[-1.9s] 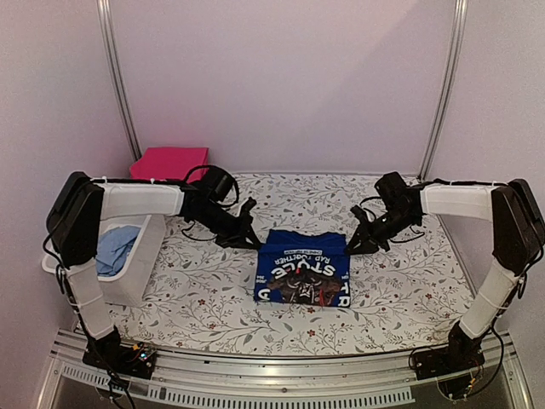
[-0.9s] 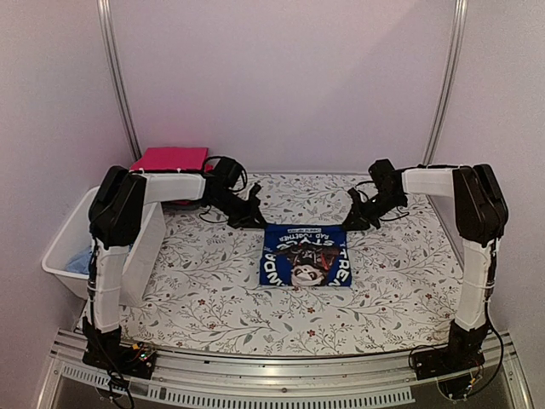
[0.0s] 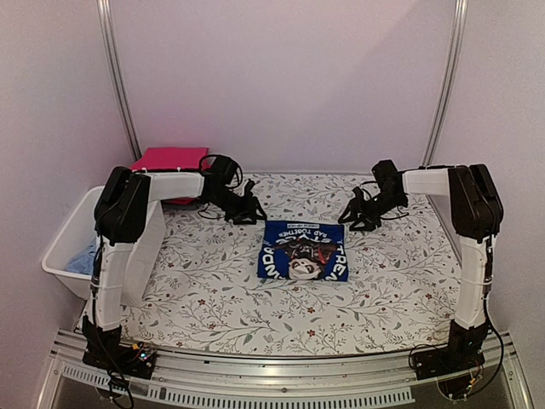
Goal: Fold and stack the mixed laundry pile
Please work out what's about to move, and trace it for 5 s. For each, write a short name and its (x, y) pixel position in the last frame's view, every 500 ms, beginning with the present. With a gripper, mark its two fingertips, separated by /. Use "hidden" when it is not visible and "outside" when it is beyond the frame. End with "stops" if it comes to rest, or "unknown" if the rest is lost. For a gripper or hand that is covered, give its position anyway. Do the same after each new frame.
blue printed T-shirt: (303, 251) (303, 251) (303, 251) (304, 253) (305, 254) (306, 251) (306, 249) (304, 251) (297, 260) (294, 265) (294, 265)
robot's left gripper: (256, 222)/(265, 218) (255, 232)/(267, 227) (286, 260)/(296, 253) (272, 262)/(282, 255) (289, 229)/(297, 221) (272, 222)/(280, 212) (293, 227)/(303, 221) (279, 272)/(287, 265) (247, 243)/(256, 235) (248, 241)/(259, 234) (250, 241)/(261, 234)
robot's right gripper: (340, 221)/(351, 228) (325, 215)/(337, 225) (305, 254)/(316, 264) (311, 254)/(322, 265) (305, 230)/(314, 242) (313, 218)/(320, 231) (308, 219)/(316, 232) (295, 262)/(302, 274) (324, 216)/(329, 221) (329, 236)/(334, 238) (329, 244)/(333, 246)

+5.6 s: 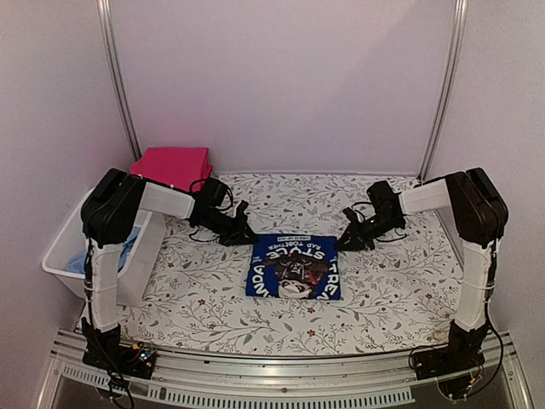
robot's left gripper: (256, 241)/(256, 240) (257, 240)/(258, 239) (258, 239)/(258, 238) (259, 238)/(260, 238) (259, 237)/(260, 237) (260, 238)/(260, 238) (241, 227)/(252, 220) (230, 248)/(241, 239) (231, 246)/(241, 237) (231, 246)/(242, 237) (256, 230)/(268, 230)
robot's right gripper: (336, 248)/(336, 248) (333, 229)/(338, 234) (333, 232)/(338, 236) (334, 239)/(334, 239) (341, 235)/(341, 235) (340, 232)/(340, 232) (338, 212)/(347, 218) (285, 233)/(292, 230) (258, 278)/(264, 274) (257, 292)/(265, 284) (304, 222)/(316, 222)

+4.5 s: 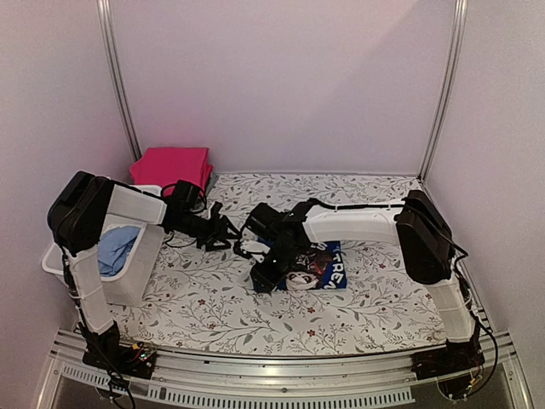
blue printed T-shirt: (301, 259) (301, 259) (301, 259) (301, 259) (299, 258) (298, 258) (299, 259) (298, 261) (333, 250) (381, 234) (426, 224)
robot's left gripper: (231, 246)/(242, 237) (262, 228)/(275, 229) (344, 268)/(349, 279) (339, 280)/(341, 289) (335, 280)/(336, 281) (339, 273)/(339, 274) (339, 273)/(339, 273) (337, 281)/(337, 281) (310, 246)/(323, 265) (267, 219)/(292, 234) (249, 224)/(274, 238)
robot's right gripper: (257, 292)/(266, 283) (312, 217)/(325, 219) (358, 234)/(367, 245) (358, 240)/(366, 251) (354, 250)/(365, 268) (336, 251)/(346, 275) (324, 243)/(330, 264) (319, 247)/(322, 255) (321, 247)/(321, 248) (361, 214)/(362, 215) (442, 194)/(443, 194)

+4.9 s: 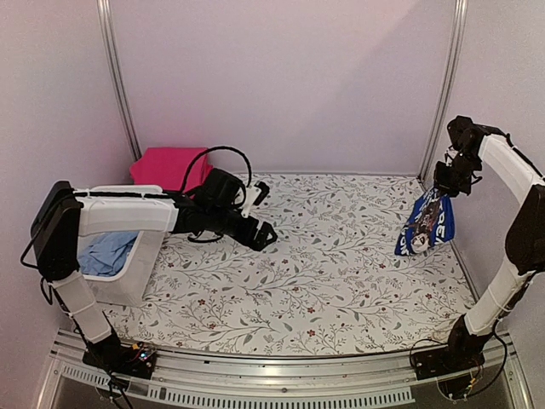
blue printed T-shirt: (427, 224) (414, 227) (400, 229) (353, 239) (332, 248) (310, 256) (305, 262) (302, 267) stops
robot's left gripper: (250, 225)/(276, 238) (235, 222)/(261, 235) (224, 222)/(250, 233) (208, 229)/(234, 231) (207, 230)/(230, 222) (277, 239)/(290, 241) (274, 256)/(284, 257) (250, 230)/(263, 229) (275, 223)/(286, 229) (284, 224)/(293, 233) (286, 233)/(287, 234)
robot's right gripper: (438, 195)/(439, 195) (460, 189)/(461, 189) (376, 207)/(377, 206) (305, 248)/(307, 248) (257, 219)/(275, 222) (324, 210)/(334, 213) (331, 260)/(341, 262) (329, 255)/(342, 258) (334, 231)/(345, 231) (320, 246)/(330, 242) (328, 242)/(328, 242)

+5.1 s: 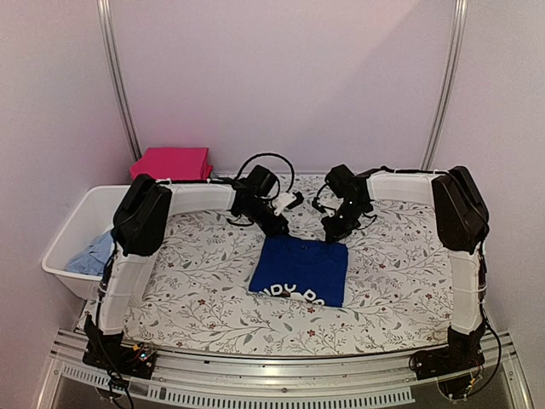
blue printed T-shirt: (301, 269) (300, 263) (301, 258) (301, 253) (301, 253) (301, 253) (302, 253) (306, 249) (301, 248) (298, 249) (293, 239)
robot's left gripper: (287, 233)/(287, 233) (277, 224)/(277, 224) (274, 222)/(274, 222) (228, 191)/(252, 191) (201, 193)/(224, 185) (199, 219)/(222, 207) (203, 231)/(225, 217) (223, 243)/(243, 225) (247, 247)/(263, 225) (262, 248)/(270, 236) (267, 226)/(268, 225)
robot's right gripper: (328, 242)/(328, 241) (331, 233)/(331, 233) (329, 230)/(330, 230) (309, 187)/(330, 180) (255, 236)/(269, 225) (257, 285)/(266, 274) (264, 278)/(266, 275) (267, 250)/(267, 249) (261, 249)/(261, 248) (254, 248)/(254, 247) (257, 242)/(274, 229)

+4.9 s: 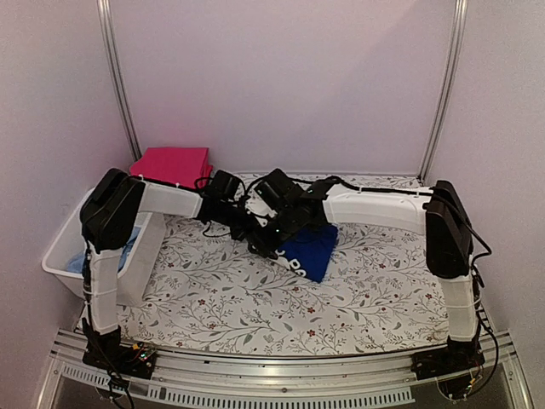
blue printed T-shirt: (297, 245) (263, 205) (240, 185) (217, 171) (199, 156) (187, 153) (177, 165) (171, 170) stops
robot's left gripper: (266, 231)/(267, 231) (241, 194)/(241, 194) (224, 170)/(225, 170) (201, 150)/(202, 150) (189, 134)/(190, 134) (173, 141)/(173, 141) (151, 169)/(152, 168) (123, 172)/(141, 166) (105, 123)/(127, 111) (105, 221)/(130, 205) (110, 256)/(135, 240)
robot's right gripper: (252, 249)/(267, 236) (295, 208)/(326, 198) (297, 212)/(328, 203) (294, 216)/(324, 207) (292, 219)/(322, 209) (292, 219)/(322, 210) (290, 217)/(320, 209) (286, 214)/(316, 206) (304, 200)/(334, 195) (330, 181)/(358, 180) (333, 192)/(359, 192)

